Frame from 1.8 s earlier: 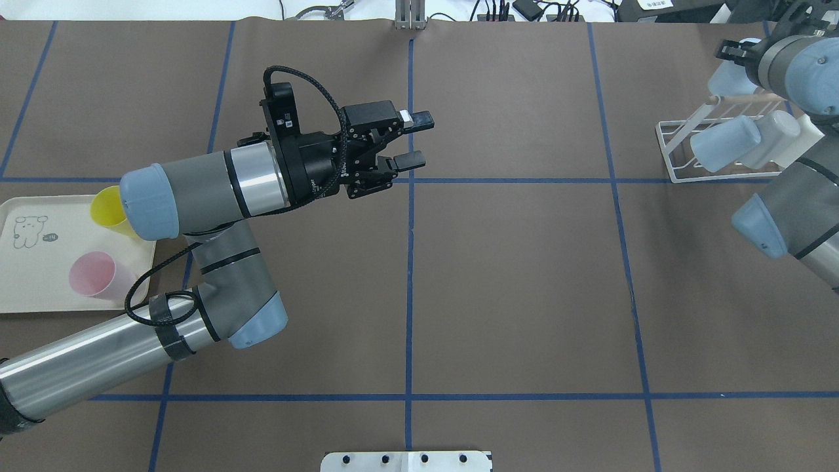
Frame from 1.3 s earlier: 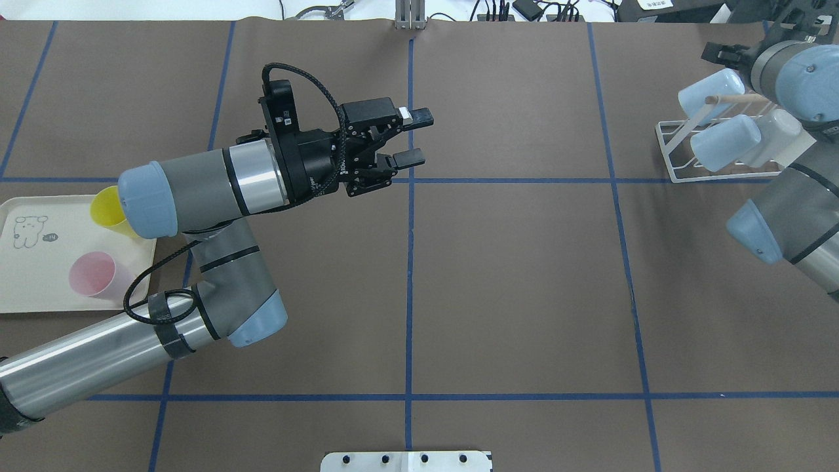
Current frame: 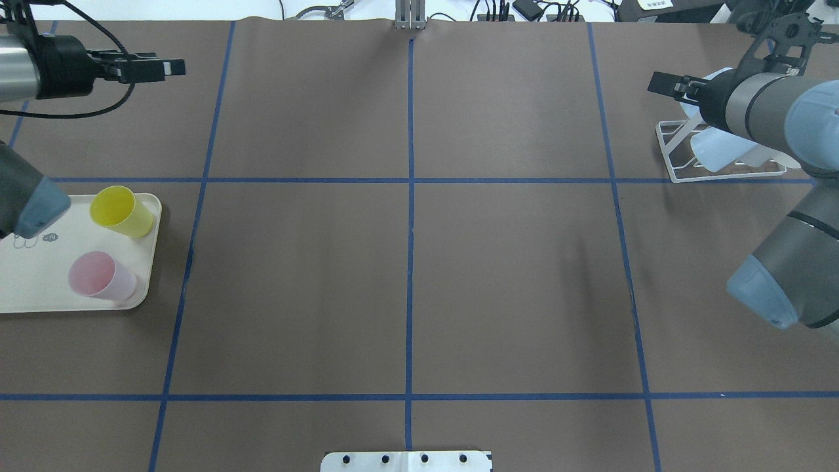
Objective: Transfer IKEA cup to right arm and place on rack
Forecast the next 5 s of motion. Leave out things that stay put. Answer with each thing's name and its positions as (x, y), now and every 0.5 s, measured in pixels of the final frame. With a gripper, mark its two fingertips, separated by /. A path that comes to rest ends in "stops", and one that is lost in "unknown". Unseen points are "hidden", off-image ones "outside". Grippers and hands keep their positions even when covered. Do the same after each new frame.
yellow cup: (121, 211) (121, 211) (121, 211) (121, 211) (121, 211) (121, 211) (121, 211) (121, 211) (123, 208) (140, 181) (158, 155)
robot's left gripper: (156, 59)/(183, 67) (52, 74)/(86, 89) (14, 122)/(54, 136) (46, 178)/(89, 194) (66, 207)/(107, 222) (74, 212)/(110, 223) (73, 203)/(109, 213) (88, 193)/(119, 201) (90, 196)/(119, 203) (103, 199)/(111, 201) (107, 179)/(108, 179)
robot's right gripper: (657, 84)/(709, 96) (637, 105)/(687, 117) (615, 124)/(664, 138) (609, 129)/(658, 143) stops

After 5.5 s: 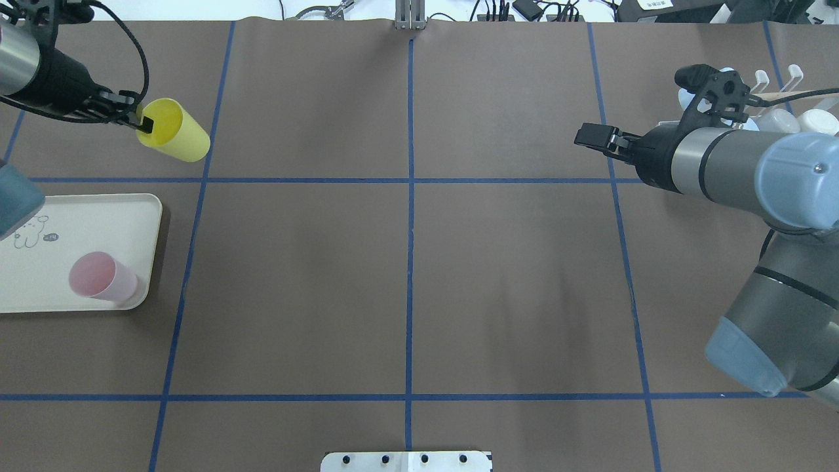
yellow cup: (174, 130) (289, 107) (338, 93) (359, 92) (392, 126) (413, 140) (424, 141) (432, 148) (442, 159) (448, 160) (439, 154)
robot's left gripper: (153, 127)/(154, 127) (268, 113)/(269, 113) (320, 106)/(320, 105) (341, 112)/(341, 111) (375, 147)/(375, 146) (396, 161)/(396, 160) (406, 160)/(406, 159) (411, 166)/(411, 165) (421, 177)/(421, 176) (428, 178)/(428, 177) (428, 179)/(428, 177)
robot's right gripper: (579, 139)/(625, 157) (516, 145)/(556, 177) (471, 143)/(501, 195) (456, 131)/(473, 197) (459, 117)/(469, 187) (457, 109)/(466, 179) (456, 108)/(464, 179) (456, 109)/(465, 179) (456, 109)/(464, 179) (456, 110)/(464, 179) (451, 114)/(457, 170)

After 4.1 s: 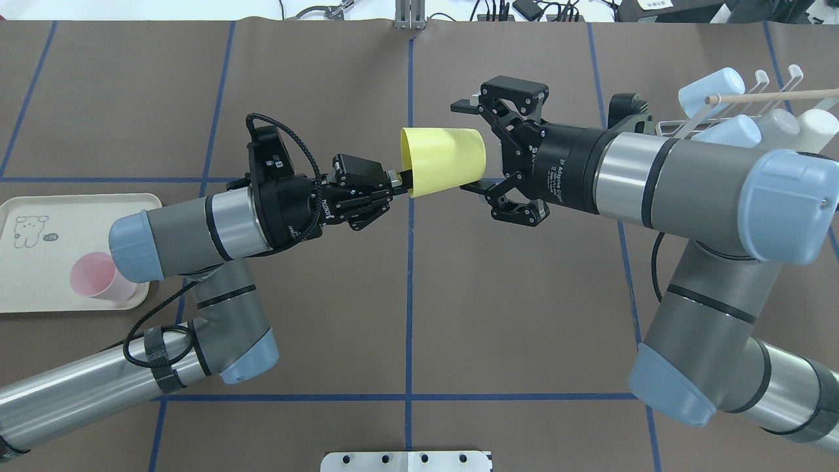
yellow cup: (443, 160) (449, 160) (437, 153) (455, 136) (509, 109) (563, 82) (617, 57) (669, 34) (724, 24) (763, 14) (790, 16)
robot's left gripper: (422, 178)/(422, 177) (428, 178)/(428, 177) (429, 179)/(429, 178) (417, 188)/(418, 155) (403, 177)/(407, 141) (384, 139)/(395, 112) (348, 69)/(365, 51) (336, 41)/(361, 19) (328, 49)/(358, 31) (323, 55)/(359, 44) (322, 57)/(359, 46)
robot's right gripper: (456, 109)/(464, 179) (455, 110)/(463, 178) (451, 114)/(456, 168) (458, 98)/(462, 149) (480, 84)/(484, 134) (547, 63)/(554, 109) (638, 13)/(647, 58) outside/(693, 34) outside/(751, 13) outside outside

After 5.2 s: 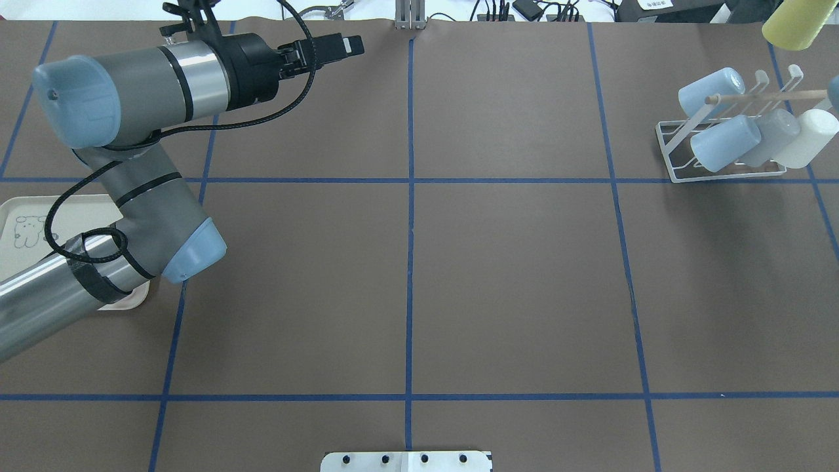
yellow cup: (798, 18) (789, 38) (782, 54) (772, 66) (763, 77) (752, 87) stops
robot's left gripper: (323, 57)/(360, 45) (327, 58)/(364, 46) (329, 58)/(365, 46) (329, 58)/(366, 46) (329, 57)/(366, 45) (326, 59)/(363, 47) (280, 35)/(323, 37) (167, 43)/(211, 60) (76, 122)/(125, 141) (31, 180)/(82, 197) (43, 243)/(87, 257)
robot's right gripper: outside (779, 11)/(816, 17) (772, 28)/(808, 33) (769, 37)/(805, 42) (764, 48)/(800, 52) (750, 47)/(802, 53) (722, 34)/(772, 43) (674, 43)/(722, 61) (658, 55)/(705, 73) (636, 69)/(682, 89) (620, 82)/(665, 103)

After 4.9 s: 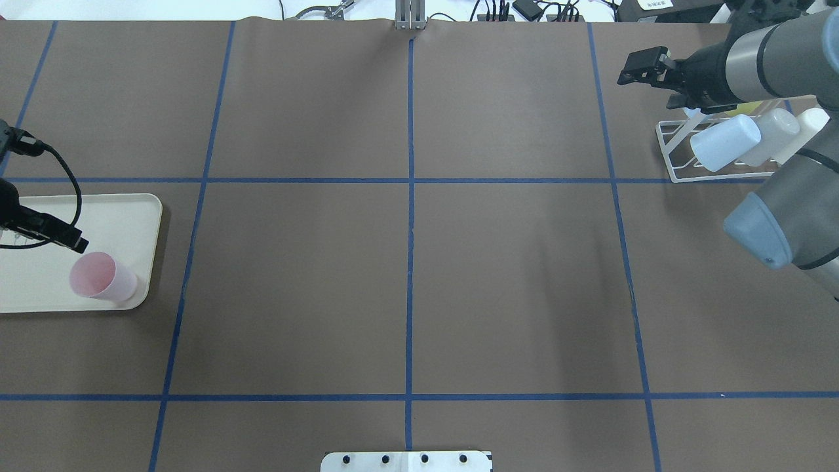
pink cup: (102, 277) (102, 276) (102, 272) (107, 233) (195, 172) (313, 142) (402, 151) (449, 151) (461, 147) (467, 146) (470, 145)
robot's left gripper: (39, 232)/(84, 246) (61, 273)/(100, 286) (85, 282)/(93, 285) (77, 233)/(78, 234) (161, 165)/(163, 165) (298, 149)/(299, 149) (390, 166)/(392, 165) (436, 168)/(437, 167) (449, 165)/(450, 164) (454, 163)/(455, 162) (456, 163)/(457, 162)
robot's right gripper: (622, 80)/(667, 102) (617, 84)/(662, 106) (619, 85)/(663, 107) (615, 84)/(659, 108) (562, 103)/(602, 135) (495, 94)/(526, 147) (485, 80)/(502, 147) (485, 77)/(493, 150) (484, 76)/(491, 150) (481, 85)/(489, 159) (485, 90)/(493, 165)

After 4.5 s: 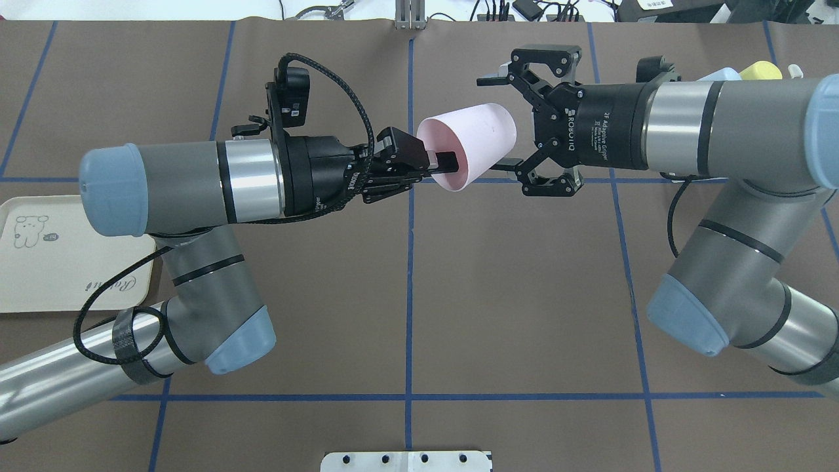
pink cup: (467, 146) (470, 145) (473, 145) (476, 144) (479, 144) (515, 127) (630, 84) (723, 32) (771, 6) (794, 10) (804, 27)
robot's left gripper: (454, 163)/(455, 162) (456, 163)/(457, 162) (462, 161)/(463, 160) (462, 162)/(463, 161) (462, 162)/(465, 160) (433, 167)/(458, 137) (382, 122)/(416, 93) (259, 47)/(306, 42) (160, 29)/(210, 40) (119, 37)/(170, 53) (117, 37)/(167, 54)
robot's right gripper: (481, 85)/(489, 159) (485, 90)/(493, 165) (483, 97)/(492, 167) (483, 98)/(492, 168) (480, 107)/(486, 159) (512, 90)/(518, 141) (630, 50)/(649, 83) (716, 1)/(750, 17) outside outside outside/(838, 8)

